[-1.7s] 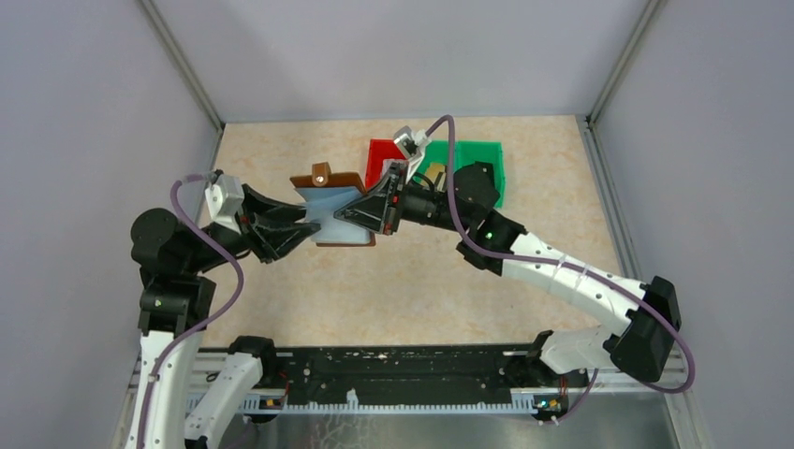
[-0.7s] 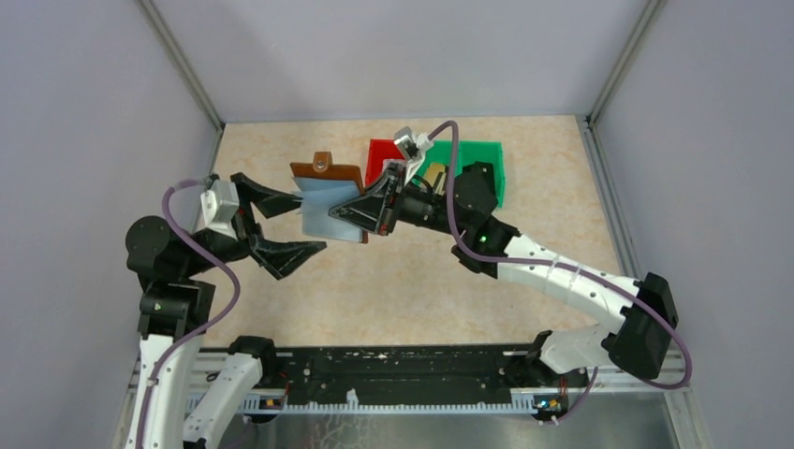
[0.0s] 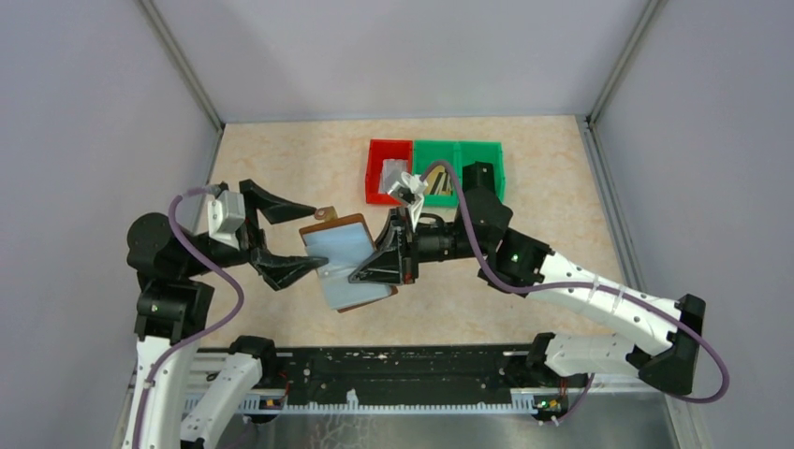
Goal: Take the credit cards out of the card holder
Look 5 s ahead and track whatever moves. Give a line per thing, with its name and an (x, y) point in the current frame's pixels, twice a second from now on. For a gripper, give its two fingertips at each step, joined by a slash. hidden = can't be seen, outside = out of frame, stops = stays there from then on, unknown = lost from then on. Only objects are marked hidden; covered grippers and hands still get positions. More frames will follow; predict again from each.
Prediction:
brown card holder with blue sleeves: (347, 262) (340, 263) (336, 257) (339, 242) (339, 233) (336, 229) stops
robot's left gripper: (316, 209)/(327, 253) (327, 240)/(323, 280) (325, 235)/(325, 246) (326, 222)/(326, 222) stops
robot's right gripper: (348, 277)/(348, 274) (342, 272)/(342, 269) (336, 271)/(337, 263) (362, 266)/(362, 245) (379, 264)/(379, 248) (373, 269)/(374, 254) (384, 254)/(393, 235) (371, 265)/(375, 245) (363, 258)/(366, 243) (358, 260)/(359, 243) (357, 249)/(360, 232)

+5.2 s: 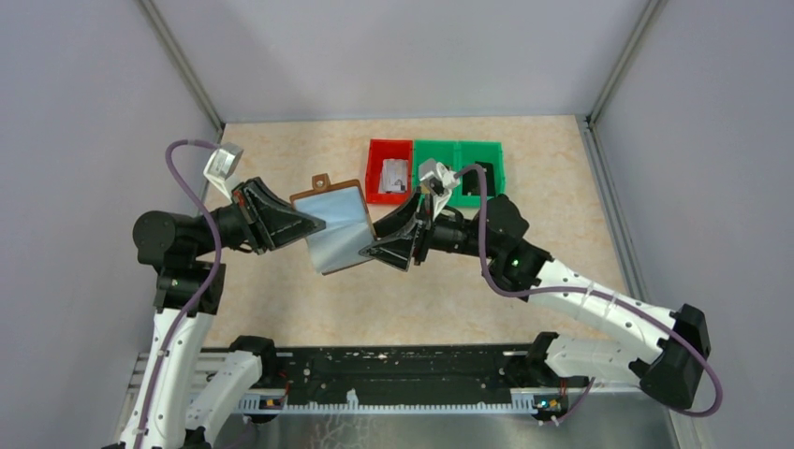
robot's left gripper: (325, 219)/(325, 219) (325, 222)/(325, 222) (326, 214)/(323, 233) (320, 222)/(322, 263) (323, 238)/(323, 256) (324, 238)/(324, 238) (325, 229)/(325, 229) (324, 233)/(324, 233) (325, 239)/(323, 245) (326, 241)/(318, 274) (320, 237)/(322, 254)
robot's right gripper: (360, 247)/(362, 230) (347, 241)/(347, 228) (343, 229)/(343, 227) (351, 223)/(351, 222) (344, 234)/(344, 232) (345, 242)/(341, 229) (353, 255)/(349, 245) (352, 248)/(350, 238) (345, 234)/(344, 229) (341, 222)/(341, 221) (340, 228)/(340, 227)

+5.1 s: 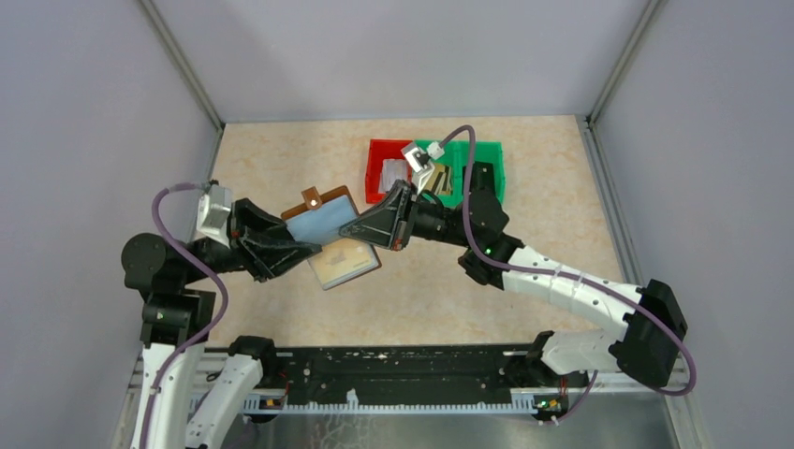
brown card holder with blue sleeves: (331, 237) (332, 237) (333, 234) (333, 233) (332, 230) (331, 224) (329, 220) (330, 218) (329, 215) (327, 215) (324, 223)
gold credit card with dark stripe: (341, 262) (341, 260) (342, 258) (341, 258) (339, 251) (336, 241) (333, 236) stops
robot's left gripper: (319, 230)/(321, 243) (324, 228)/(324, 228) (325, 224)/(325, 224) (326, 225)/(326, 225) (326, 222)/(326, 222) (328, 219)/(327, 228) (329, 238)/(329, 245) (331, 238)/(331, 239) (330, 237)/(329, 238) (328, 236)/(328, 237) (326, 242)/(326, 244)
robot's right gripper: (339, 228)/(339, 228) (341, 230)/(341, 229) (368, 256)/(366, 249) (373, 260)/(372, 256) (366, 253)/(365, 249) (360, 247)/(360, 246) (360, 244)/(361, 242) stops

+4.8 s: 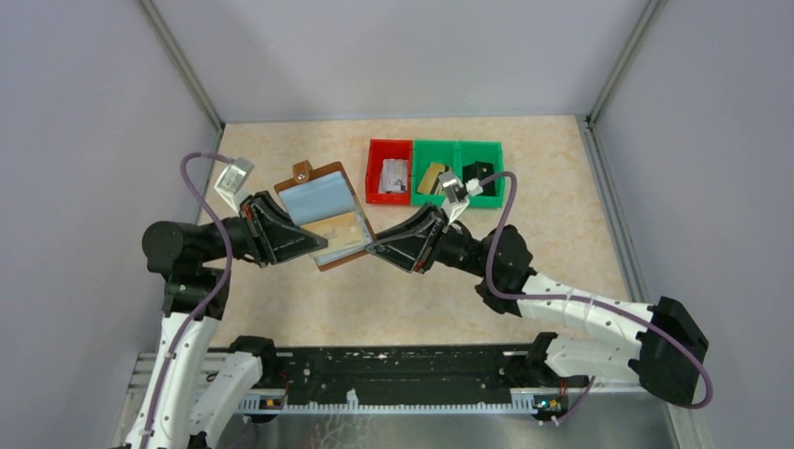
brown card holder with blue sleeves: (325, 216) (323, 232) (323, 236) (325, 230) (349, 239) (344, 244) (338, 254) (338, 269) (340, 270) (341, 265) (340, 259)
gold credit card with dark stripe: (333, 232) hidden hidden hidden hidden (339, 254) (330, 256) (324, 264) (325, 265) (330, 262) (331, 256)
robot's left gripper: (328, 239)/(327, 241) (326, 245)/(325, 247) (327, 251)/(326, 253) (319, 226)/(324, 269) (313, 231)/(333, 270) (323, 240)/(338, 276) (308, 231)/(332, 263) (310, 229)/(333, 260) (329, 241)/(335, 279) (330, 241)/(334, 271) (326, 241)/(330, 262)
robot's right gripper: (366, 243)/(366, 237) (359, 242)/(358, 237) (347, 244)/(345, 237) (337, 218)/(337, 217) (374, 245)/(377, 244) (377, 246)/(379, 245) (344, 248)/(346, 247) (347, 270)/(349, 269) (349, 267)/(350, 265) (360, 255)/(361, 253) (360, 250)/(361, 248)

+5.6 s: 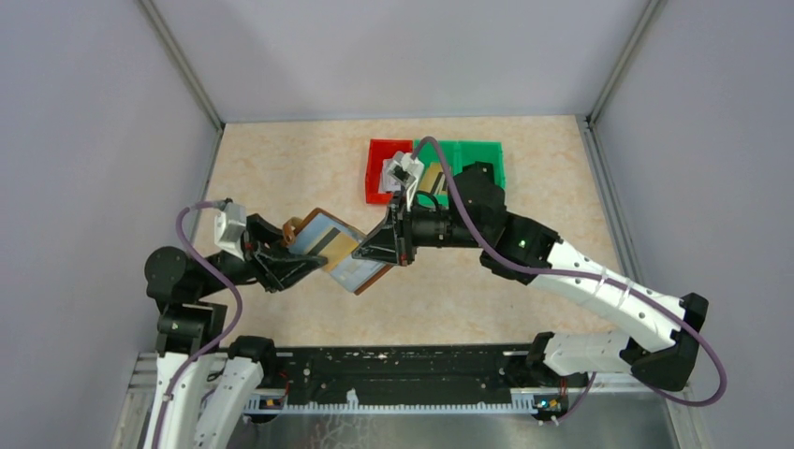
brown card holder with blue sleeves: (340, 251) (341, 256) (339, 254) (338, 254) (336, 252) (334, 236) (332, 214) (331, 210) (331, 210) (331, 213) (331, 217)
gold credit card with dark stripe: (331, 249) (330, 256) (327, 255) (325, 255) (325, 254) (325, 241) (326, 219) stops
robot's left gripper: (323, 242)/(326, 256) (329, 244)/(328, 253) (327, 243)/(326, 246) (325, 236)/(323, 241) (324, 237)/(324, 238) (325, 225)/(325, 226) (323, 198)/(323, 199) (324, 196)/(324, 196) (324, 198)/(324, 199) stops
robot's right gripper: (353, 251)/(354, 249) (351, 256)/(352, 254) (350, 256)/(350, 254) (347, 254)/(347, 252) (346, 256)/(347, 254) (357, 252)/(364, 232) (384, 217)/(399, 195) (344, 241)/(351, 233) (334, 237)/(337, 231) (329, 234)/(329, 231) (333, 225)/(333, 225)

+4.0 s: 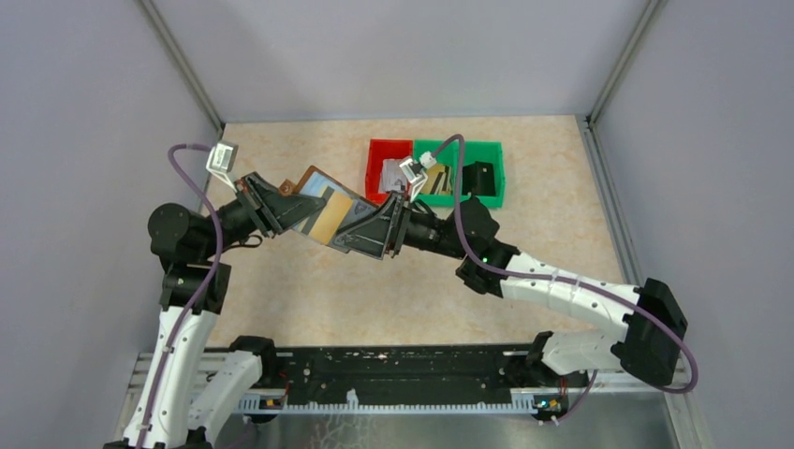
brown card holder with blue sleeves: (331, 210) (331, 213) (331, 217) (332, 217) (331, 216) (333, 218) (332, 216) (331, 214) (330, 217) (330, 222) (330, 226)
gold credit card with dark stripe: (326, 216) (327, 218) (327, 221) (334, 224) (337, 224) (347, 230) (384, 210) (429, 182) (442, 177) (440, 180) (438, 182)
robot's left gripper: (324, 198)/(324, 199) (324, 202)/(324, 202) (323, 204)/(323, 204) (326, 204)/(325, 204) (326, 203)/(326, 203) (327, 204)/(327, 204) (327, 200)/(327, 200) (324, 200)/(325, 200) (324, 210)/(324, 211) (325, 215)/(325, 216) (325, 216)/(325, 217)
robot's right gripper: (334, 237)/(337, 231) (329, 233)/(329, 231) (333, 225)/(333, 225) (342, 229)/(342, 229) (336, 227)/(336, 225) (341, 229)/(341, 229) (381, 222)/(381, 221) (438, 167)/(438, 167) (437, 170)/(438, 170) (428, 174)/(429, 174) (426, 175)/(432, 175)

